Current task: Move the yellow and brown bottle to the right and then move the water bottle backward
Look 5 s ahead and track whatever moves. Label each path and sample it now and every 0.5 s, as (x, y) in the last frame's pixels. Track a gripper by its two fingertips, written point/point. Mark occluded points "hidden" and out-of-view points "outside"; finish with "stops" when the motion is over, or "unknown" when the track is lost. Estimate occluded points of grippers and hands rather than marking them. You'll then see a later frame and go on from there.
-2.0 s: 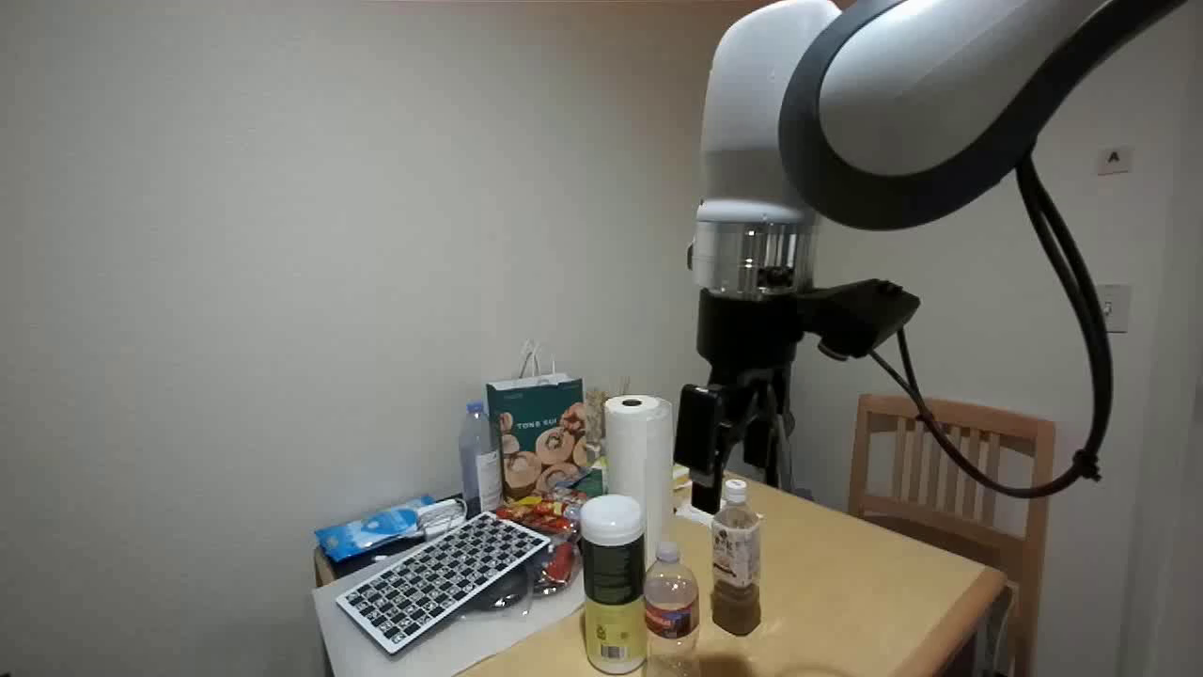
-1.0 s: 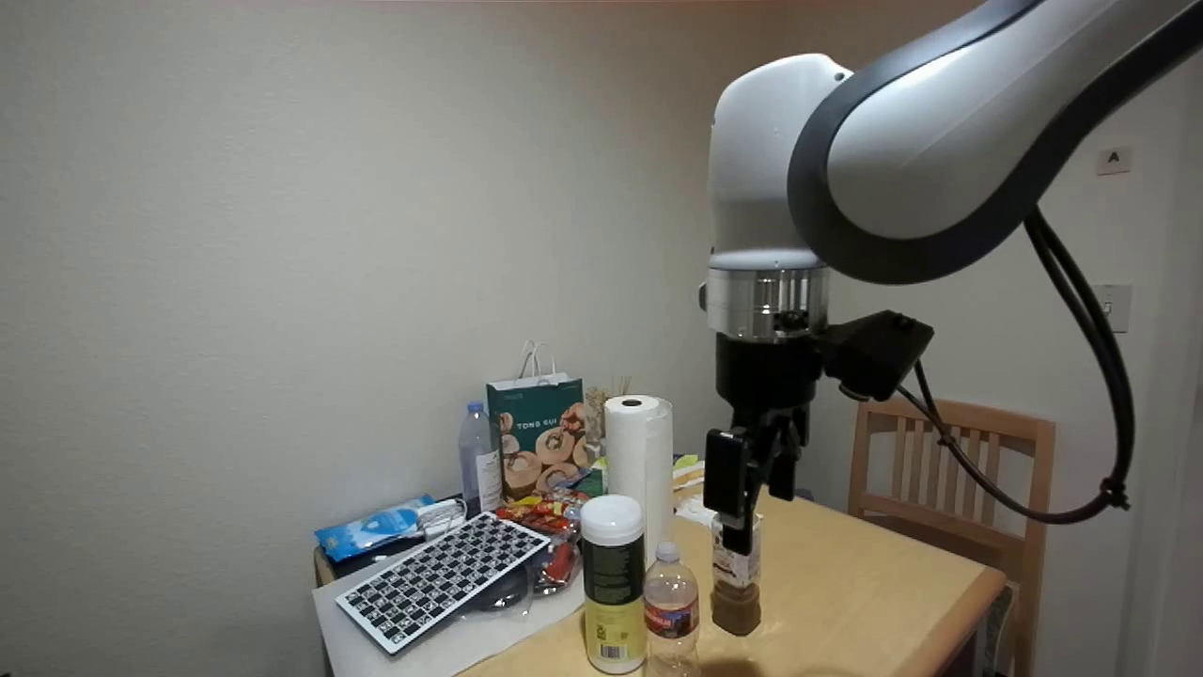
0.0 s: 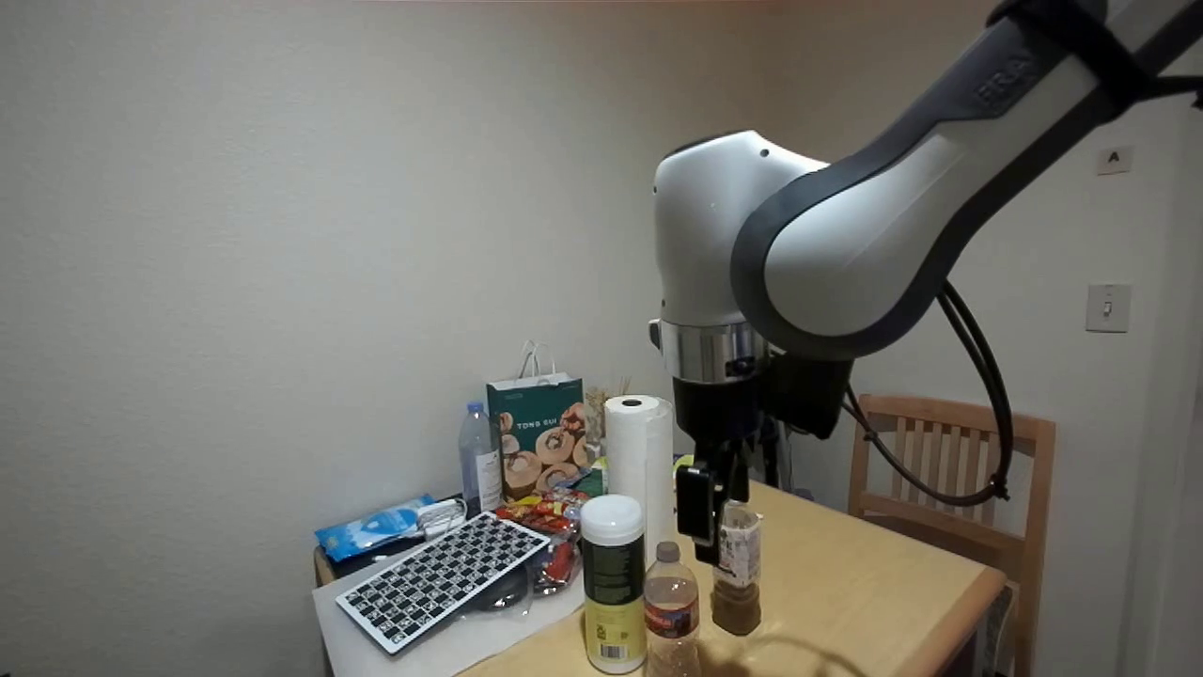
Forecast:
gripper: (738, 501)/(709, 557) (741, 502)/(714, 559) (728, 492)/(703, 546) (675, 488)/(645, 538) (671, 497)/(624, 539) (672, 499)/(612, 534) (675, 510)/(615, 544) (645, 511)/(587, 540) (615, 495)/(558, 522) (638, 501)/(582, 531) (640, 512)/(584, 540)

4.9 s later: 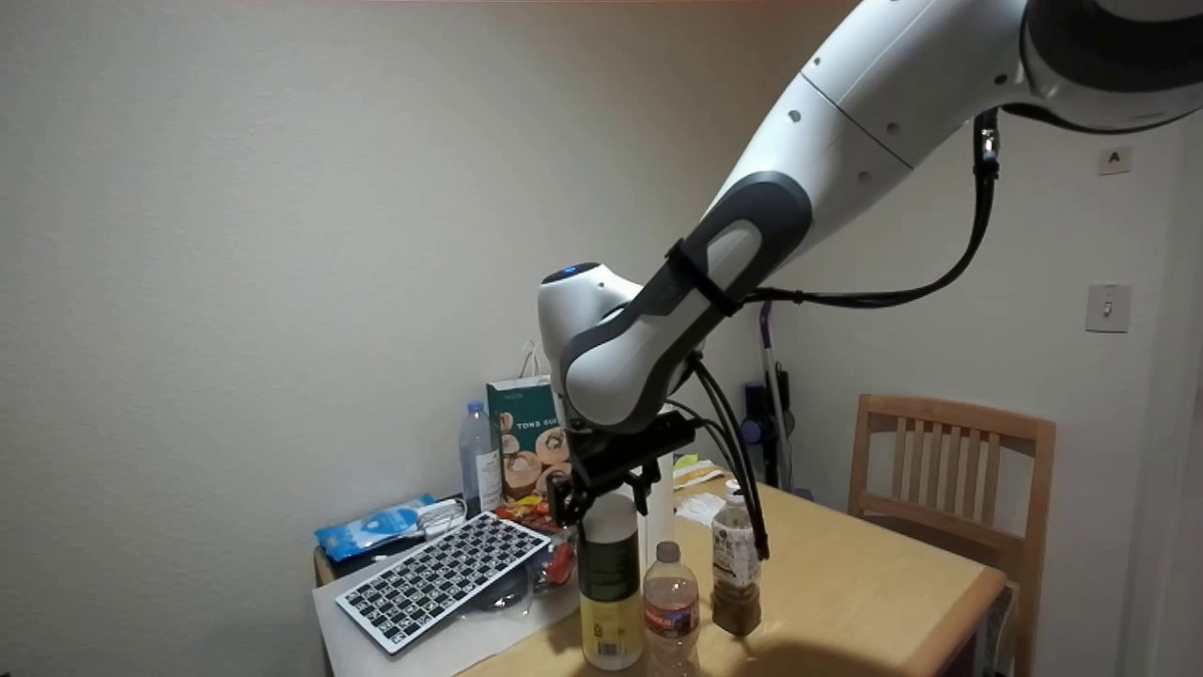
yellow and dark wipes canister: (609, 581) (607, 580) (606, 579) (619, 540) (638, 533) (647, 491) (673, 478) (711, 487) (716, 495) (749, 507) (786, 525)
gripper: (640, 512)/(584, 540) (638, 515)/(584, 542) (634, 516)/(584, 541) (647, 479)/(596, 500) (671, 471)/(619, 490) (675, 440)/(626, 457) (690, 413)/(644, 430) (736, 432)/(690, 452) (737, 442)/(691, 460) (772, 460)/(723, 466) (808, 482)/(759, 480)

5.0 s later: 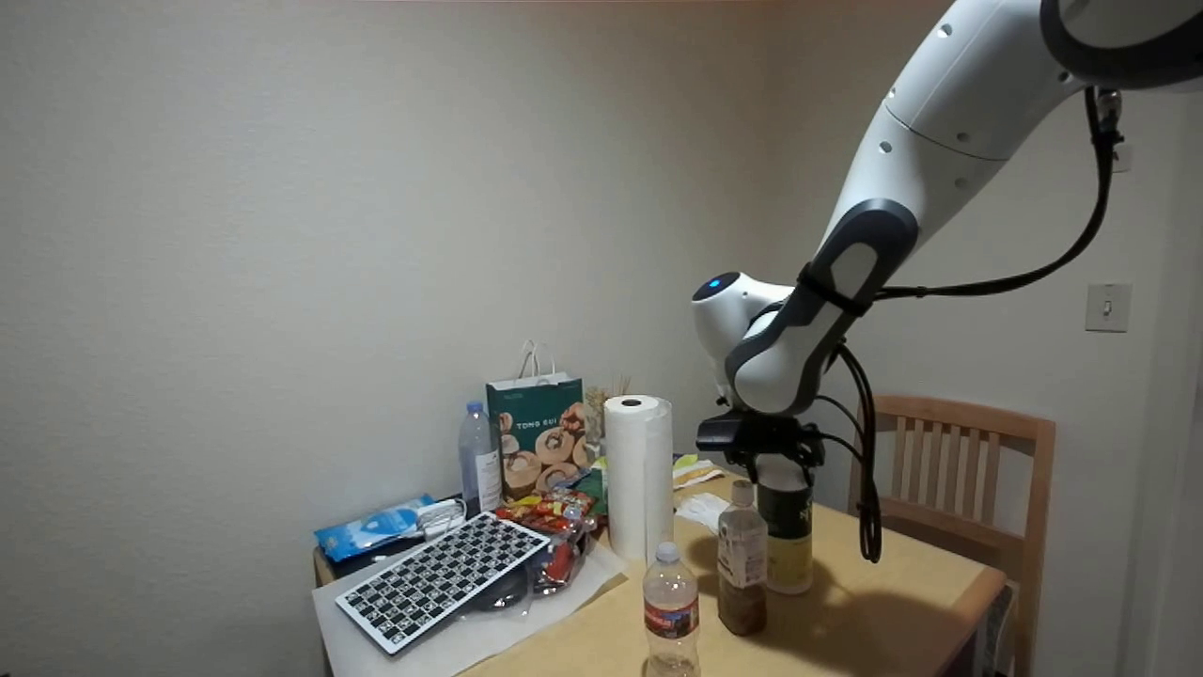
yellow and dark wipes canister: (786, 525) (793, 528) (808, 532) (818, 535) stops
gripper: (808, 482)/(759, 480) (812, 483)/(762, 481) (836, 482)/(786, 483) (843, 494)/(787, 495) (817, 474)/(763, 477) (791, 453)/(738, 459) (740, 430)/(687, 444) (700, 404)/(646, 435) (677, 428)/(620, 456) (647, 490)/(581, 516) (658, 500)/(591, 528)

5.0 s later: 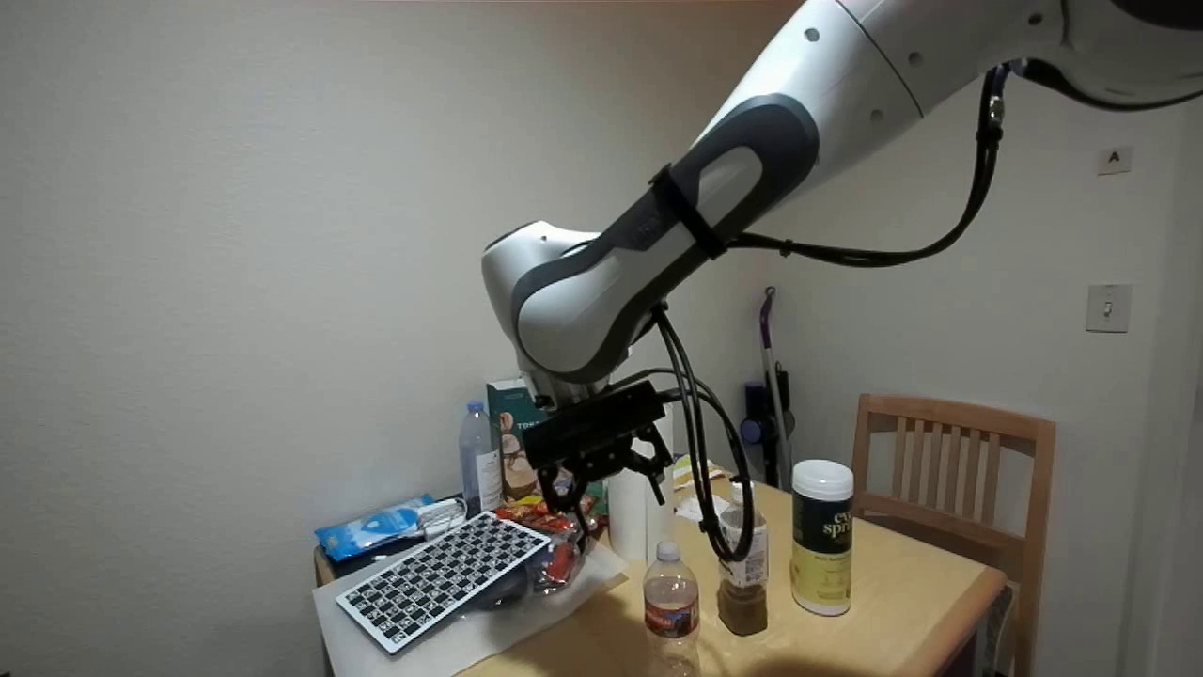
clear water bottle with red label: (671, 619) (671, 619) (671, 619) (673, 619) (673, 619) (672, 619) (670, 619) (666, 616) (658, 609) (651, 602) (648, 600)
gripper: (658, 500)/(591, 528) (707, 557)/(639, 586) (717, 606)/(661, 623) (695, 625)/(671, 631) (709, 617)/(653, 631) (718, 586)/(647, 601) (715, 585)/(646, 600) (688, 599)/(649, 607) (680, 595)/(661, 598) (665, 573)/(648, 577) (664, 570)/(630, 578)

